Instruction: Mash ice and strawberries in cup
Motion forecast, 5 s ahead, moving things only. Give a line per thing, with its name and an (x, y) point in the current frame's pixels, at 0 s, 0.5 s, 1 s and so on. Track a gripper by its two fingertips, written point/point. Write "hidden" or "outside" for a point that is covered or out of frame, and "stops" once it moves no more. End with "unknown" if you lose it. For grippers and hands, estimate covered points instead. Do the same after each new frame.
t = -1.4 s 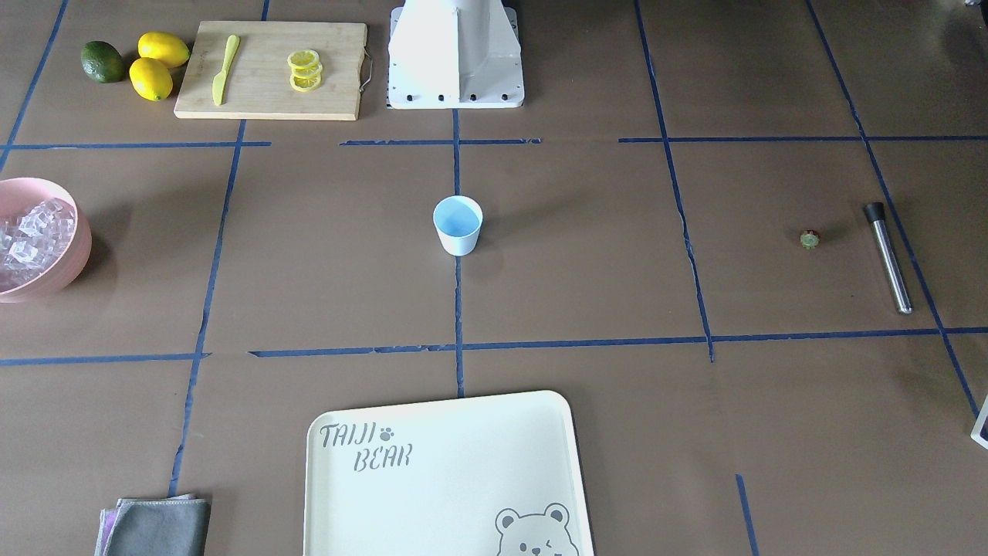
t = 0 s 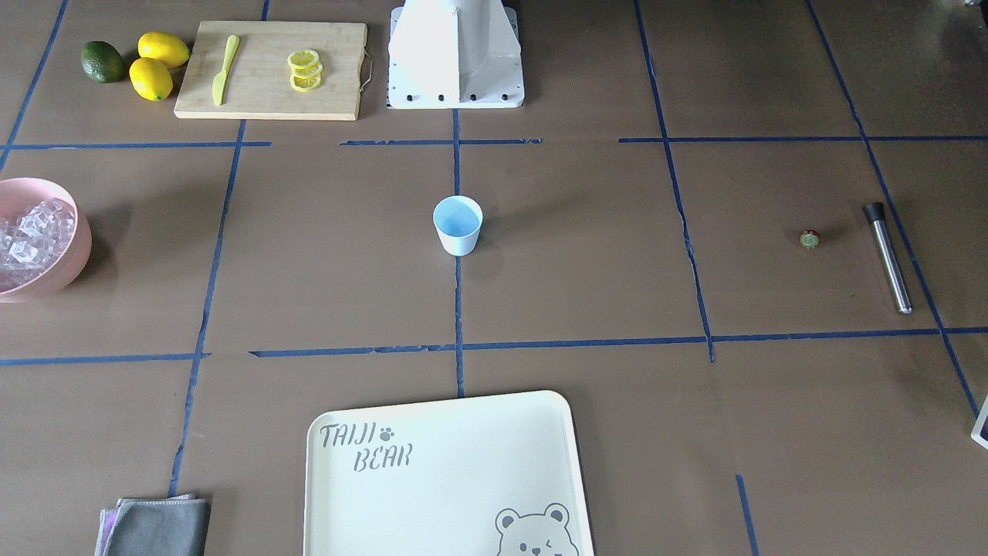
clear ice cube: (32, 222) (32, 222) (32, 222) (32, 222) (32, 222) (32, 223) (36, 218) (49, 204) (150, 203) (282, 205) (413, 208)
robot's right gripper: outside outside (43, 220)/outside (56, 217)/outside (64, 215)/(11, 219) (56, 221)/(21, 223) (48, 220)/(34, 221) (57, 196)/(42, 198) (177, 200)/(161, 202) (359, 199)/(344, 199) (455, 208)/(442, 207)

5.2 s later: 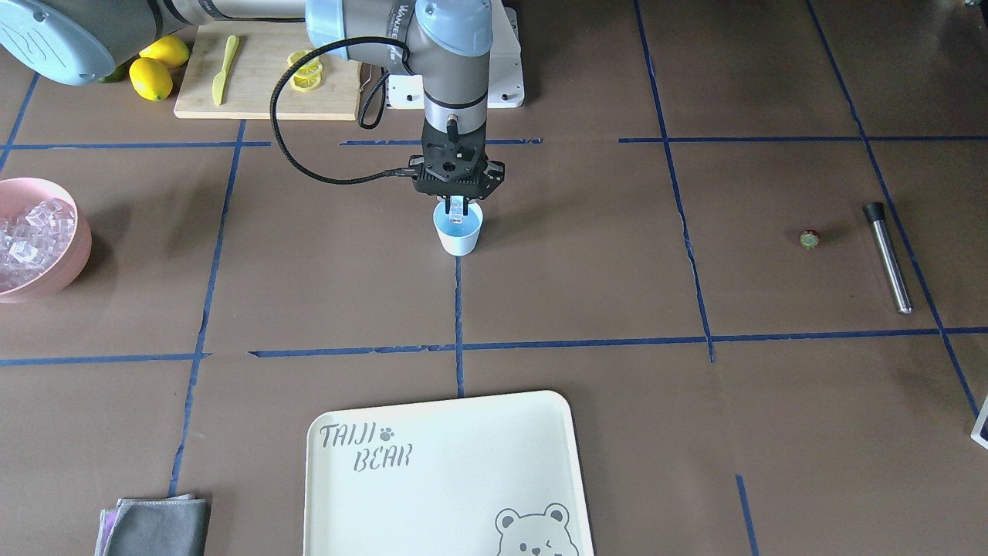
clear ice cube: (457, 208) (458, 218) (458, 227) stops
robot's right gripper: (464, 214)/(451, 213) (469, 219)/(447, 217) (481, 218)/(425, 213) (391, 227)/(330, 224) (202, 219)/(131, 224) (65, 205)/outside (43, 230)/outside (48, 241)/outside (60, 242)/(5, 252) (56, 245)/(8, 254) (47, 247)/(20, 252)

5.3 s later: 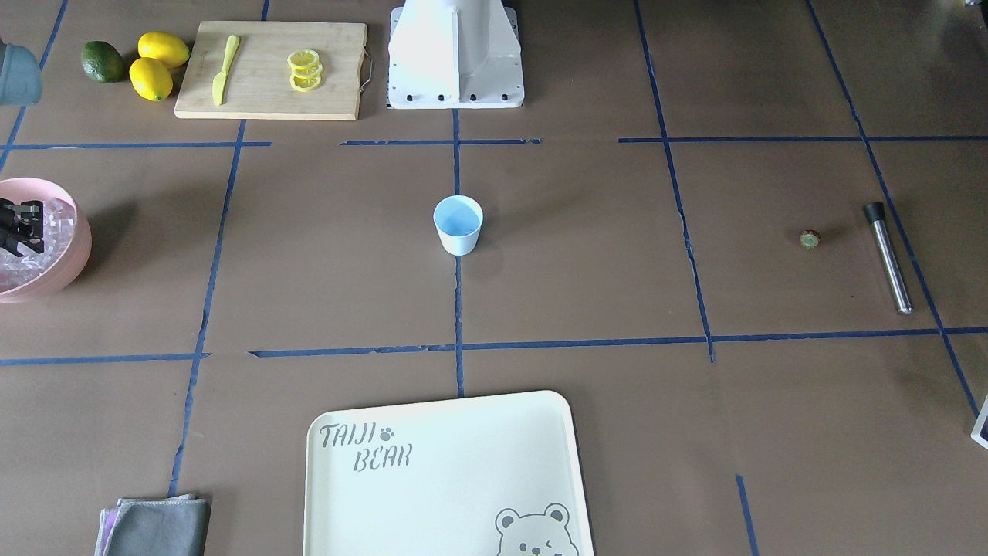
clear ice cube: (26, 250) (82, 241) (143, 233) (304, 220) (416, 212) (449, 212) (459, 216) (459, 223) stops
robot's left gripper: outside outside outside outside outside/(986, 155) stops
robot's right gripper: (42, 248)/(26, 251) (40, 238)/(22, 241) (158, 233)/(139, 235) (332, 218)/(316, 217) (445, 223)/(430, 221) (466, 221)/(452, 219) (481, 217)/(439, 210) (464, 226)/(406, 218) (298, 229)/(231, 230) (85, 210)/(6, 219) outside

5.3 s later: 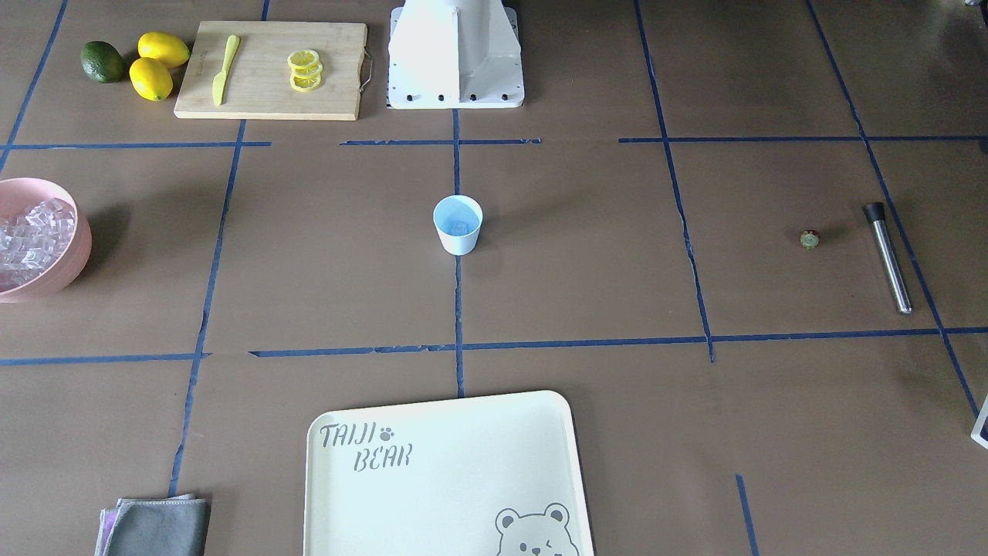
clear ice cube: (6, 236) (6, 236) (6, 236) (6, 236) (6, 236) (6, 236) (89, 241) (208, 248) (341, 226) (434, 215) (452, 224)
robot's right gripper: outside (11, 224)/outside (32, 226)/outside (34, 230)/outside (18, 233)/(3, 236) (17, 234)/(1, 237) (58, 244)/(42, 246) (218, 246)/(203, 248) (367, 225)/(353, 225) (458, 216)/(445, 215) (477, 221)/(452, 218)

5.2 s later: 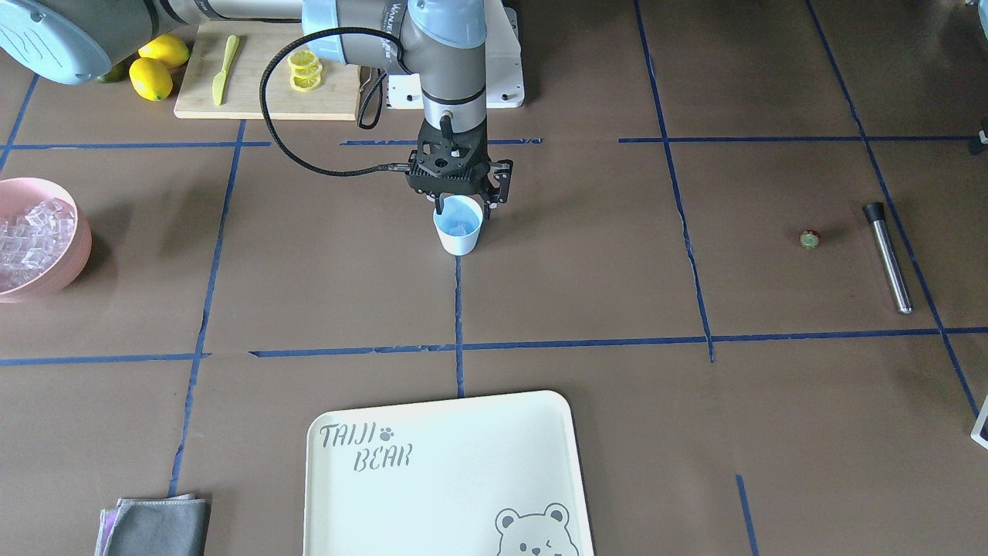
robot's left gripper: outside/(969, 152) outside/(970, 153) outside/(971, 153) outside/(972, 158) outside/(978, 174) outside/(981, 185) (954, 212)/(899, 199) (886, 234)/(834, 224) (855, 249)/(807, 241) (842, 249)/(794, 242) (834, 246)/(786, 239)
robot's right gripper: (486, 220)/(444, 215) (488, 221)/(432, 215) (391, 261)/(328, 259) (204, 274)/(131, 283) outside outside outside stops

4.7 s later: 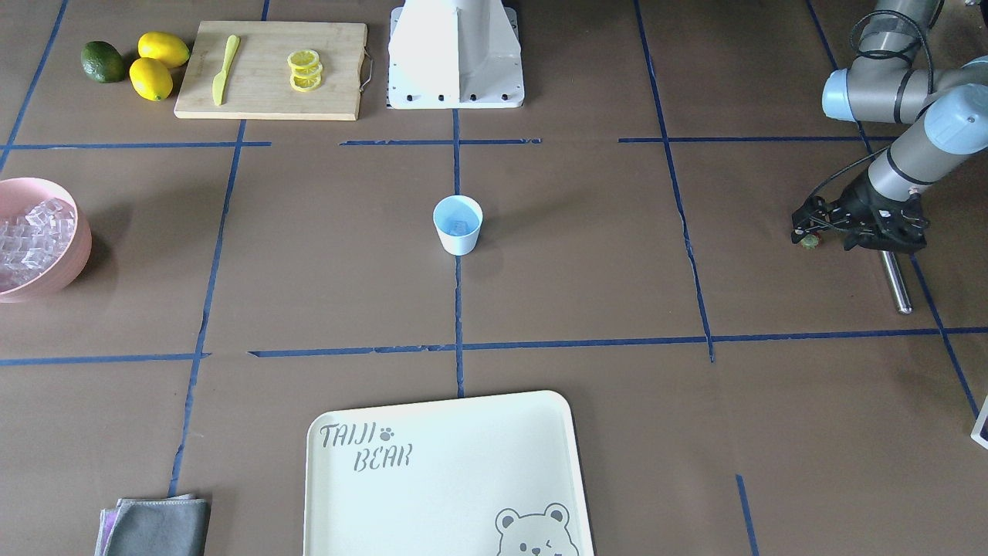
small strawberry: (809, 238) (809, 238) (802, 235) (774, 231) (664, 227) (547, 211) (471, 202) (459, 216) (452, 224) stops
robot's left gripper: (839, 247)/(791, 241) (831, 245)/(783, 237) (811, 243)/(783, 239) (793, 232)/(775, 230) (706, 232)/(686, 230) (539, 213)/(519, 213) (467, 191)/(446, 192) (471, 186)/(424, 186) (490, 187)/(434, 188) (598, 197)/(542, 192) (763, 215)/(703, 203)

